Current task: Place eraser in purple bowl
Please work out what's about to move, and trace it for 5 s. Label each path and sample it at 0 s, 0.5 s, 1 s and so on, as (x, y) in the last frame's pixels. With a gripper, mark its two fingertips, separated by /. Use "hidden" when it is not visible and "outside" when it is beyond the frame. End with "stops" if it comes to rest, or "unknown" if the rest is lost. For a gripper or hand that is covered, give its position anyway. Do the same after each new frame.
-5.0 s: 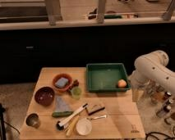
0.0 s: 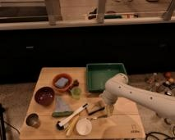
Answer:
wooden eraser with black felt: (95, 109) (95, 109) (95, 109) (95, 109) (95, 109) (95, 109) (95, 108) (96, 106) (96, 105) (97, 103) (97, 102)
robot's right gripper: (109, 116)/(100, 99) (109, 117)/(99, 100) (106, 116)/(96, 100) (103, 116)/(92, 100) (100, 116)/(91, 103) (97, 112)/(94, 107) (99, 109)/(98, 108) (101, 107)/(100, 106) (104, 105)/(103, 104) (101, 102)/(100, 101) (99, 101)/(98, 100)

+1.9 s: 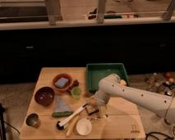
wooden eraser with black felt: (95, 109) (95, 109) (95, 108) (96, 106) (96, 105) (97, 104) (97, 102) (94, 101) (89, 101) (84, 100) (80, 100)
robot's right gripper: (101, 116)/(91, 102) (98, 113)/(94, 106) (98, 110)/(97, 109) (100, 108)/(99, 107) (103, 105)/(103, 104) (102, 103)/(102, 102) (100, 101)/(99, 100) (95, 99)/(94, 98) (89, 97)/(88, 96) (84, 96)/(83, 95) (77, 95)/(76, 94)

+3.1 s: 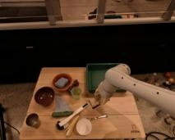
wooden eraser with black felt: (97, 102) (93, 101) (88, 101) (83, 100) (79, 100) (74, 99) (70, 99) (65, 98) (60, 98) (56, 97) (51, 97)
robot's right gripper: (99, 101)/(98, 100) (93, 99)/(93, 98) (88, 97)/(88, 96) (84, 96)/(83, 95) (76, 95)/(75, 94) (69, 95)/(68, 94) (62, 96)/(61, 96) (59, 96)/(58, 96) (54, 97)/(52, 96) (51, 97)/(50, 96) (51, 96)/(50, 96)

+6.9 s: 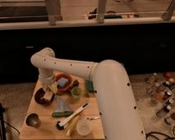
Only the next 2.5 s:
wooden eraser with black felt: (49, 94) (47, 95) (44, 95) (43, 95) (44, 96) (45, 96)
robot's right gripper: (50, 94)/(49, 93) (44, 94)/(43, 93) (44, 94)/(42, 93) (45, 94)/(40, 94) (50, 95)/(34, 93) (52, 94)/(32, 92)

